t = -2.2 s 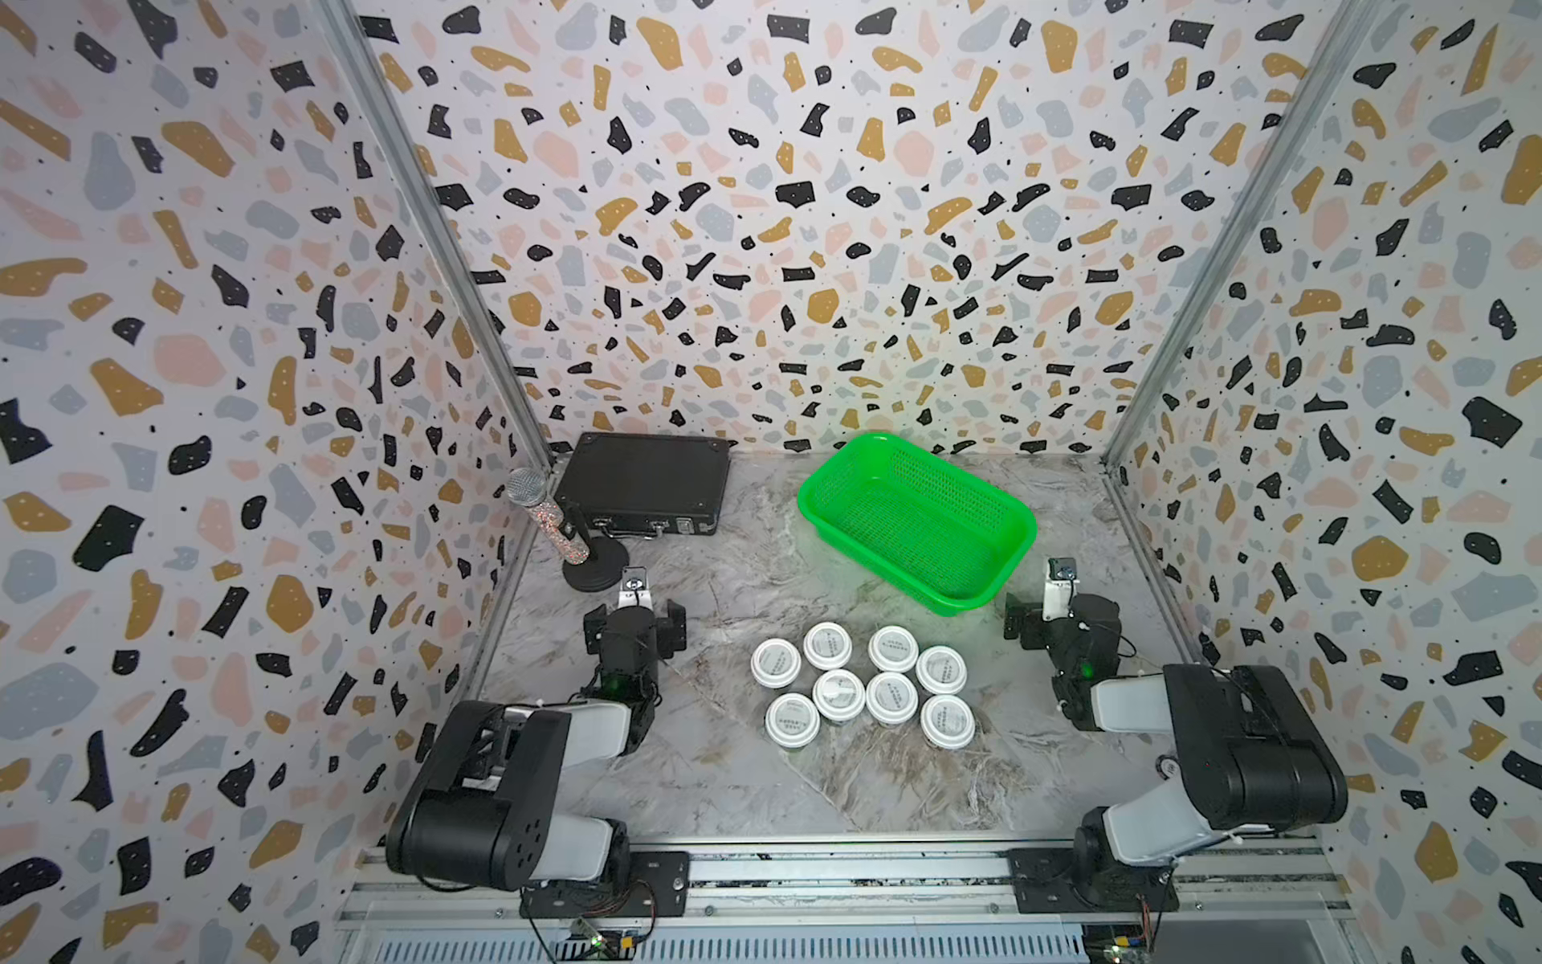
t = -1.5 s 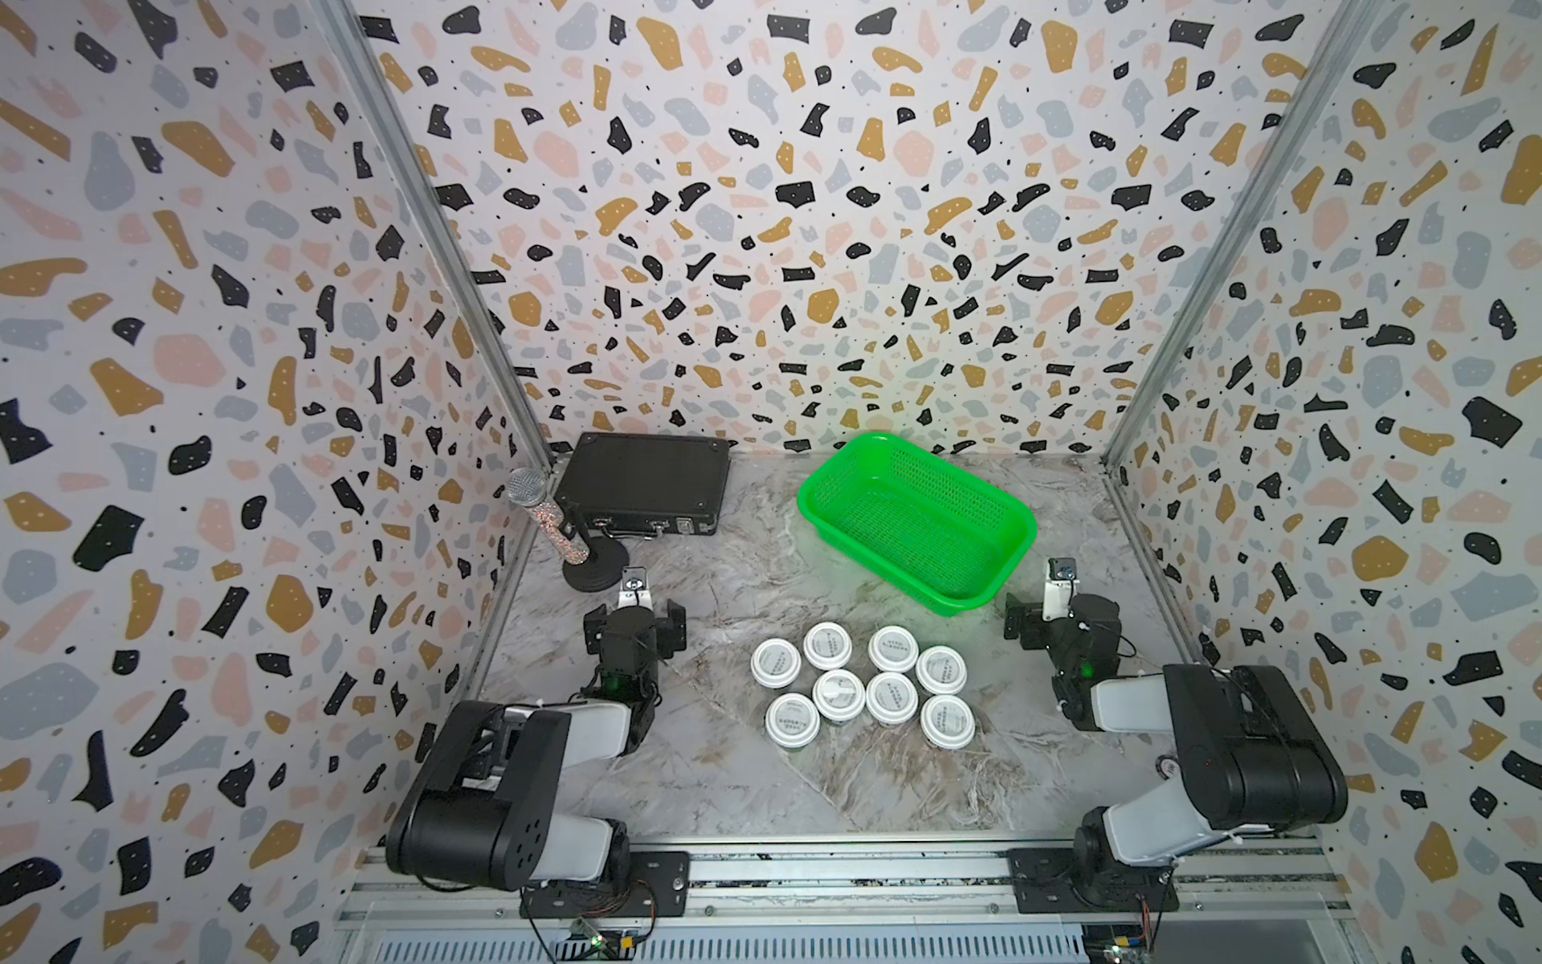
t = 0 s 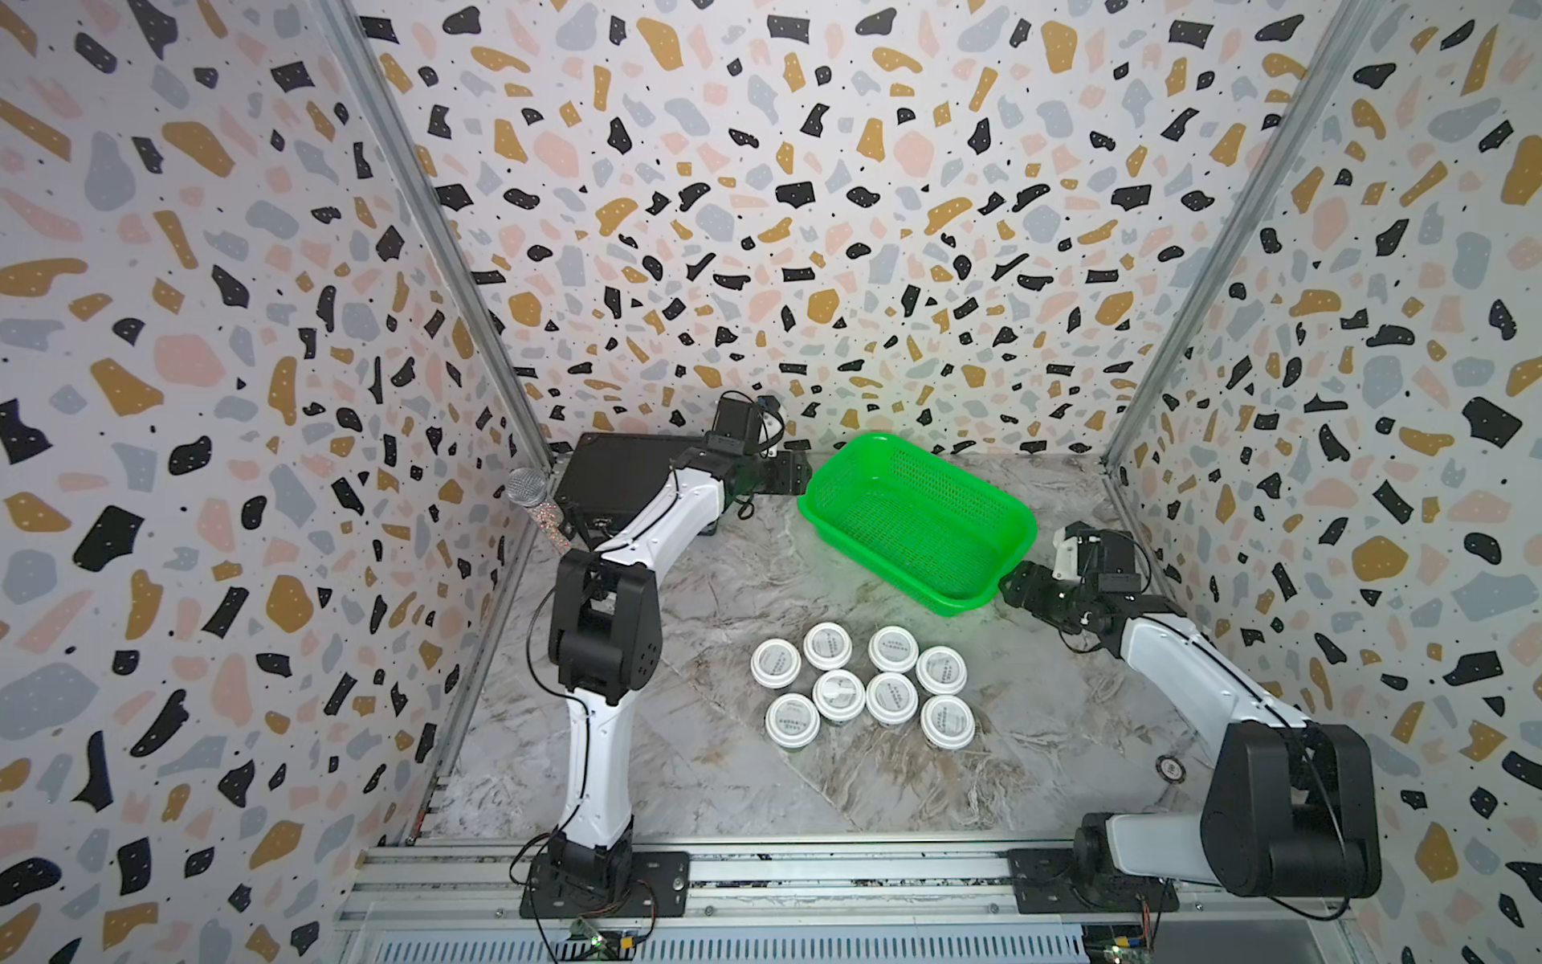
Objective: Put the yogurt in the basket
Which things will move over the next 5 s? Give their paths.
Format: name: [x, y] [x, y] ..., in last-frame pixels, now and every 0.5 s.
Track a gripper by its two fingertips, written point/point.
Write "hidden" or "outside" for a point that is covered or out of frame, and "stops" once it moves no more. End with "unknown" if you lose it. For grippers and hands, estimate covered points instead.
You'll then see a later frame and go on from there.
green plastic basket: [918, 521] [918, 521] [918, 522] [907, 532] [888, 548] stops
left gripper: [807, 458]/[805, 489] [815, 466]/[811, 494] [816, 486]/[811, 509] [798, 512]/[793, 537] [783, 545]/[780, 571] [771, 555]/[769, 590] [761, 563]/[760, 607] [791, 623]/[781, 669] [807, 646]/[788, 689] stops
right gripper: [1002, 595]/[1019, 566] [992, 585]/[1011, 560] [986, 577]/[1005, 555] [985, 569]/[1003, 545] [976, 559]/[993, 533] [982, 544]/[995, 515] [993, 532]/[1001, 498] [1002, 555]/[1012, 522] [1002, 571]/[1014, 540] stops

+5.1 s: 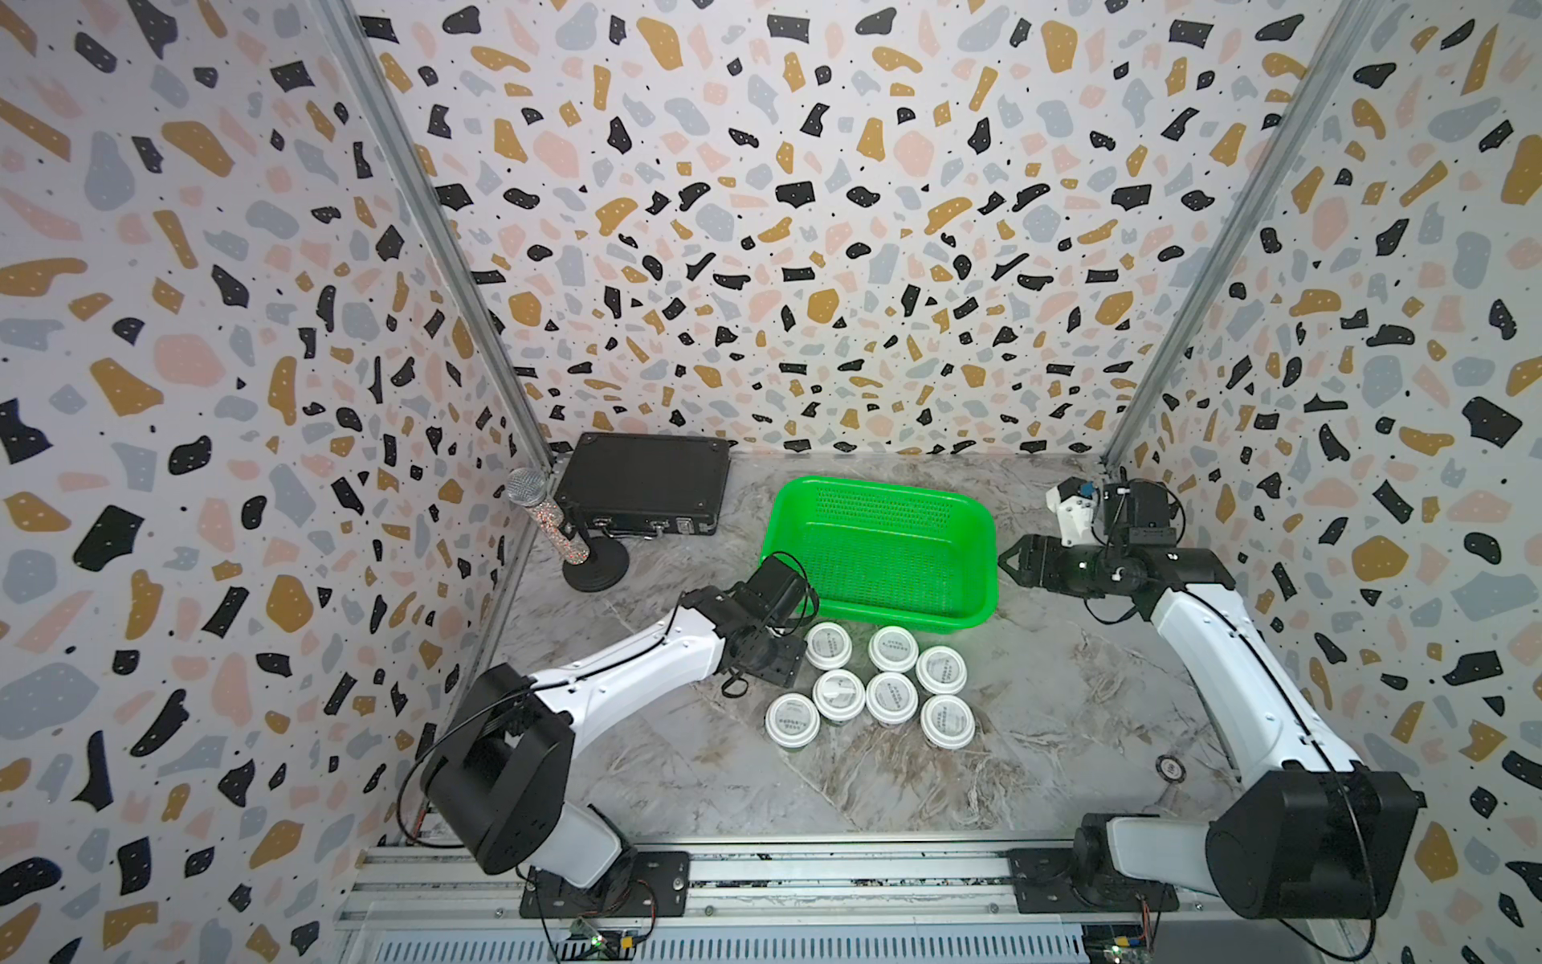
left gripper: [802, 646]/[785, 684] [817, 588]/[800, 629] [837, 525]/[820, 566] [843, 506]/[817, 538] [842, 519]/[805, 541] [843, 527]/[802, 542] [849, 534]/[800, 542] [856, 499]/[832, 527] [828, 509]/[816, 552] [761, 568]/[755, 621] [744, 587]/[739, 643]
right gripper: [1000, 574]/[1012, 542] [1000, 574]/[1012, 542] [1000, 575]/[1012, 543] [999, 578]/[1011, 547] [997, 583]/[1010, 551] [995, 586]/[1010, 554] [995, 586]/[1010, 554] [993, 587]/[1008, 556] [980, 592]/[994, 560] [922, 641]/[907, 614] [860, 663]/[835, 630]

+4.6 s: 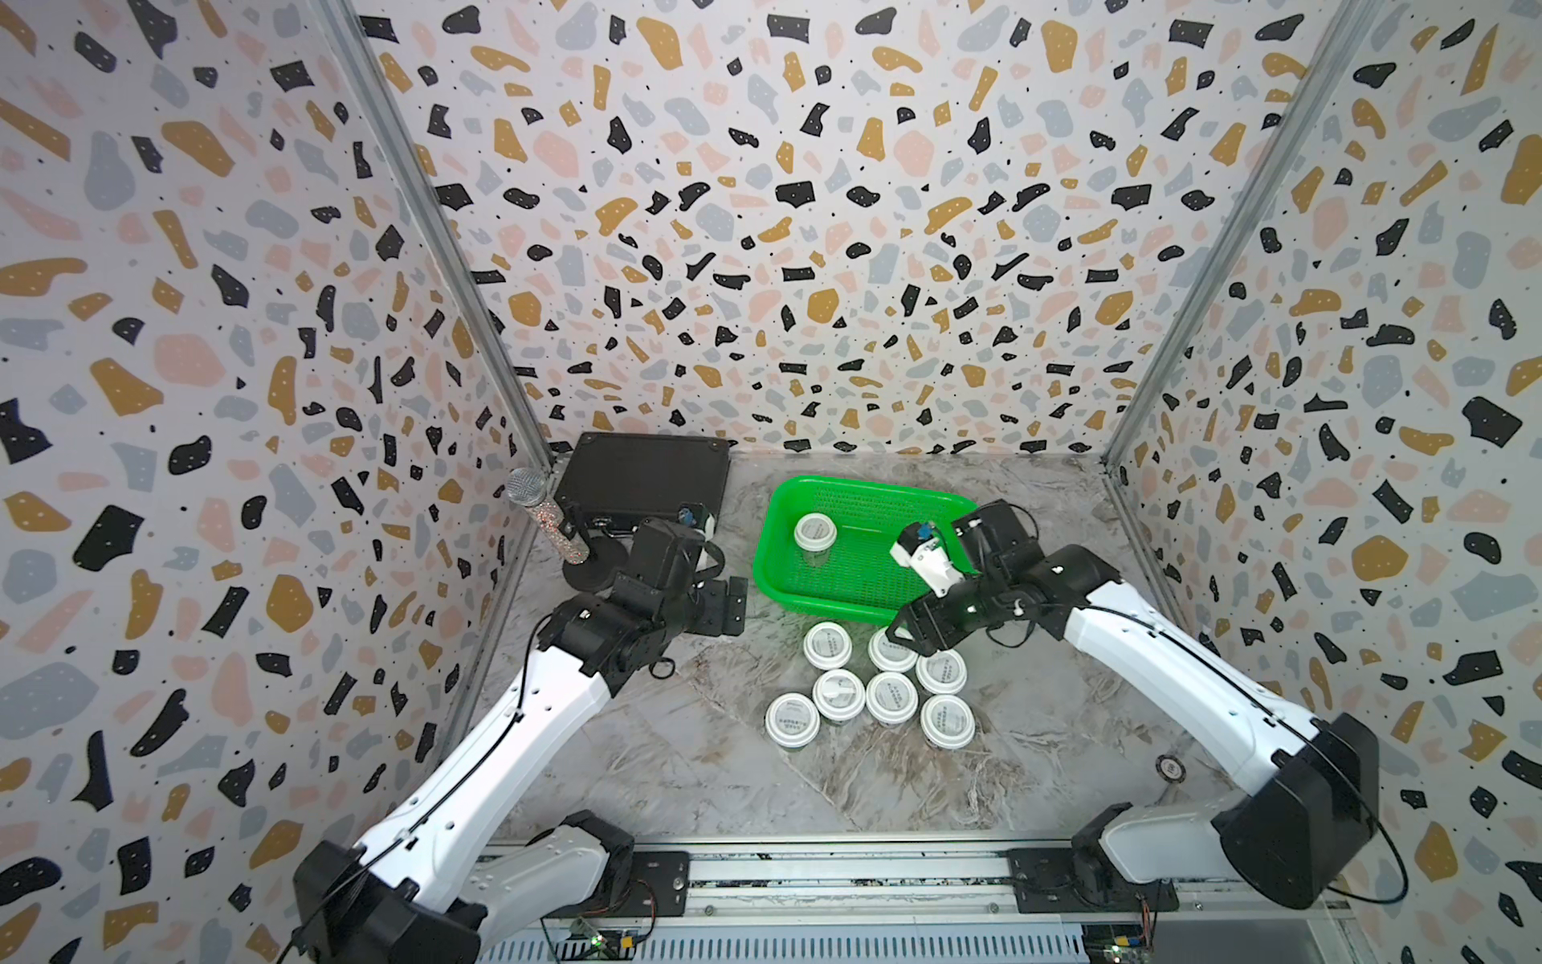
white-lidded yogurt cup: [826, 646] [826, 646] hidden hidden hidden hidden hidden [861, 514] [864, 528] [867, 542] [863, 542]
right gripper: [908, 653]/[887, 627] [848, 665]/[822, 631] [822, 672]/[798, 634] [821, 669]/[798, 631] [820, 665]/[798, 628] [822, 645]/[804, 608] [846, 582]/[831, 545] [865, 534]/[852, 496] [865, 542]/[850, 505] stops

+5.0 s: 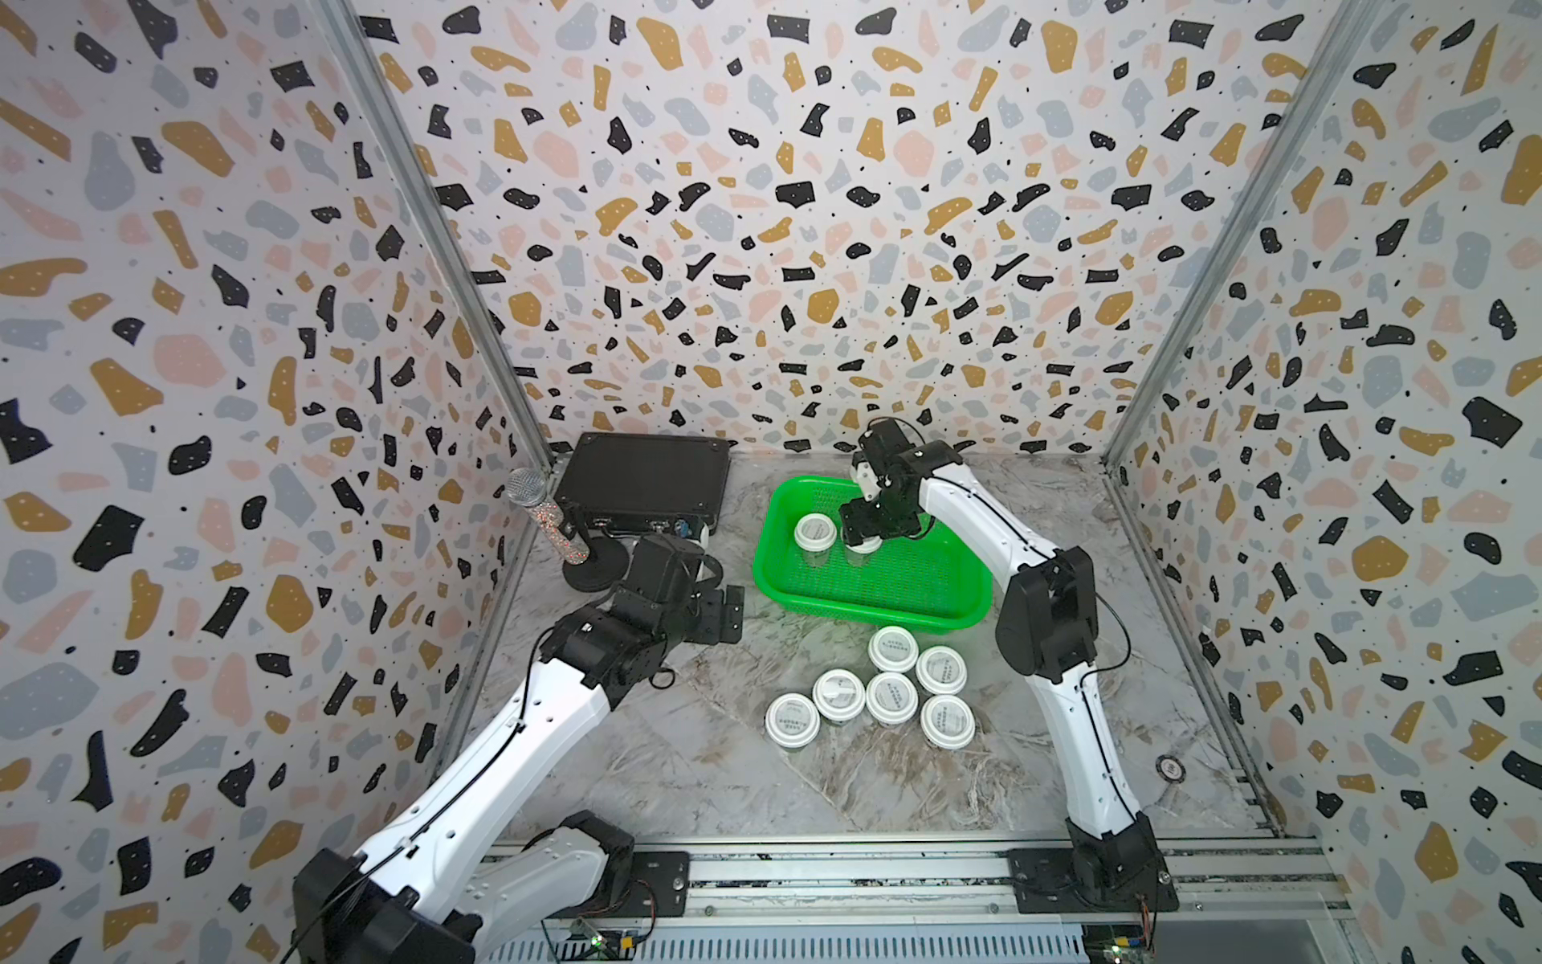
left gripper: [742, 590]/[737, 646] [742, 590]/[737, 646] [755, 596]/[748, 651] [802, 651]/[783, 706] [821, 721]/[793, 770] [825, 720]/[795, 763] [822, 716]/[793, 759] [822, 705]/[794, 746] [825, 648]/[800, 690] [829, 592]/[807, 635] [831, 546]/[811, 588]
right gripper: [860, 547]/[843, 511] [855, 545]/[838, 501] [877, 546]/[862, 503] [907, 567]/[890, 523] [930, 579]/[913, 536] [930, 583]/[914, 540] [932, 583]/[916, 540] [934, 584]/[918, 540] [943, 587]/[927, 543] [952, 590]/[937, 545] [962, 594]/[947, 549]

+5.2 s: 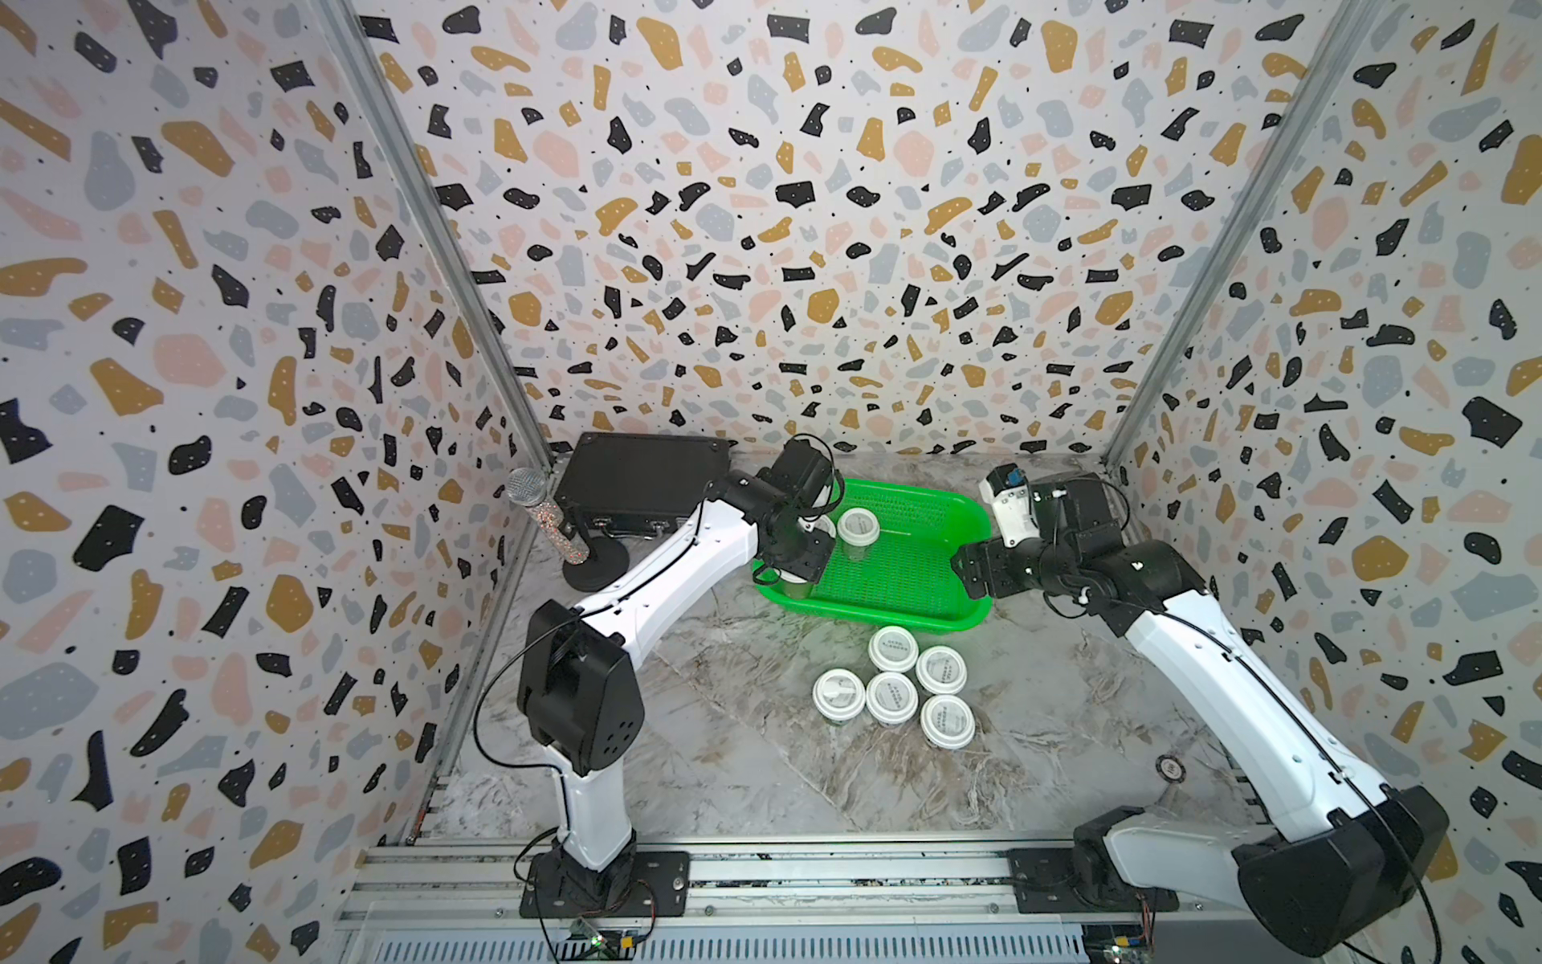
left gripper: [831, 545]/[810, 583] [834, 547]/[805, 576] [836, 545]/[805, 574] [832, 564]/[799, 588] [834, 570]/[799, 594] [825, 558]/[797, 592] [806, 539]/[791, 587] [778, 542]/[769, 590] stops
right gripper: [969, 598]/[952, 554] [966, 605]/[949, 559] [966, 610]/[949, 564] [965, 610]/[948, 564] [959, 613]/[941, 568] [940, 636]/[918, 594] [914, 672]/[886, 633] [901, 668]/[875, 627] [896, 675]/[870, 634] [887, 672]/[865, 631] [883, 669]/[861, 628]

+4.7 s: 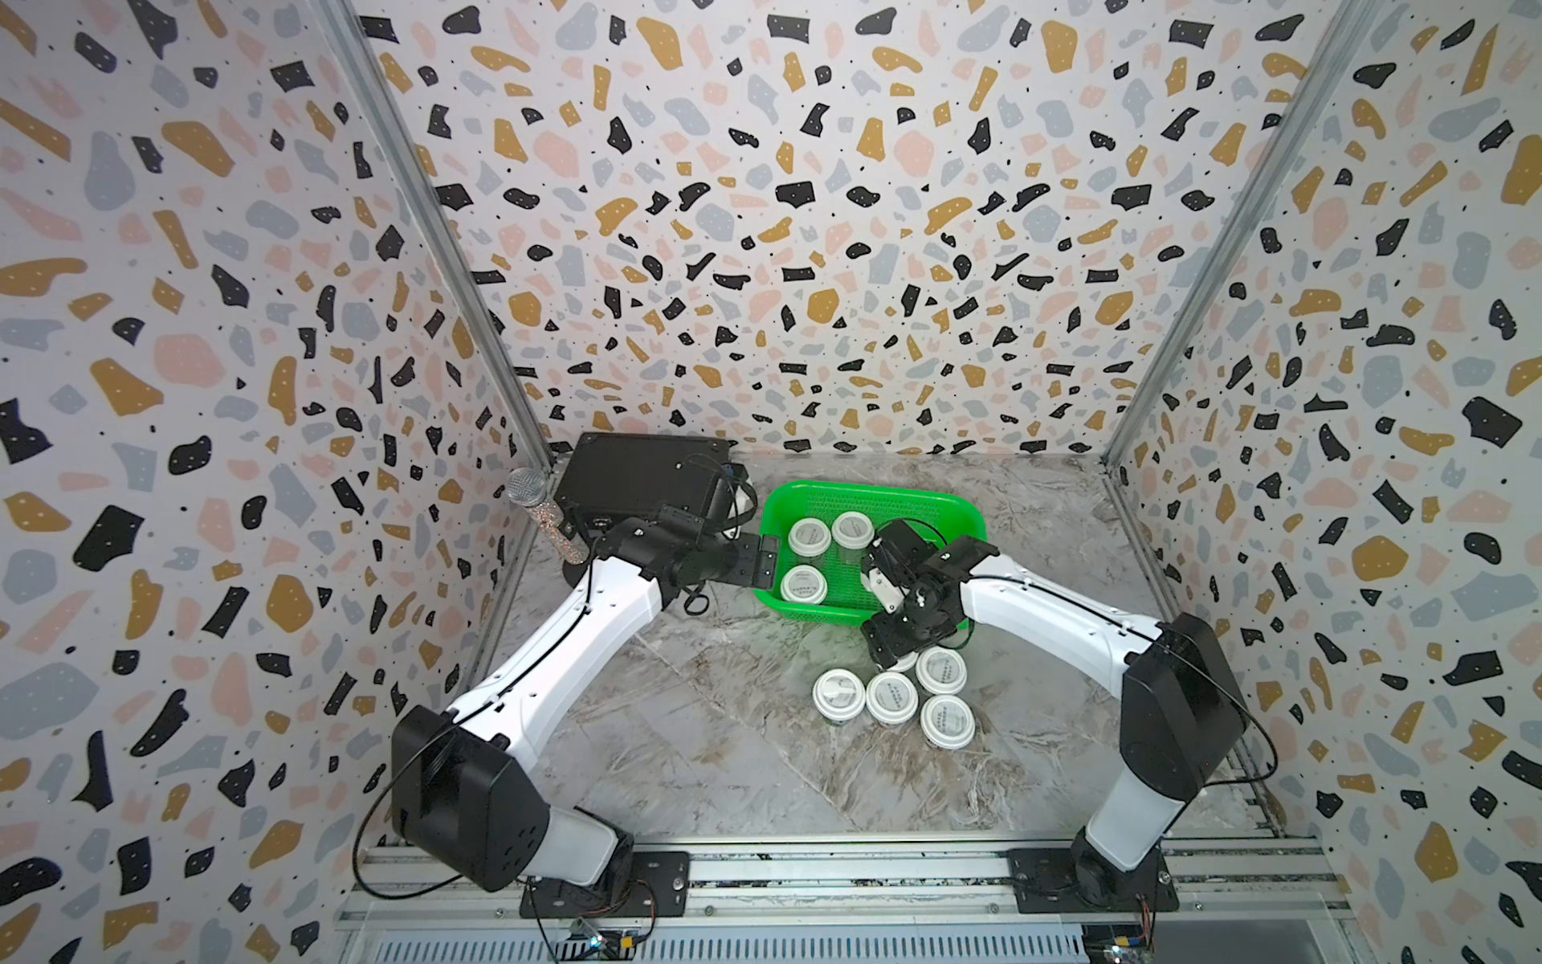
white-lidded yogurt cup: [891, 648] [891, 648] [891, 648] [891, 648] [891, 648] [891, 645] [895, 609] [901, 559] [910, 549] stops
right gripper: [884, 670]/[863, 629] [882, 668]/[860, 627] [884, 665]/[863, 627] [884, 665]/[863, 627] [884, 667]/[863, 627] [887, 663]/[865, 622] [899, 625]/[879, 587] [913, 572]/[895, 537] [912, 556]/[893, 522] [908, 551]/[888, 516] [902, 547]/[882, 511]

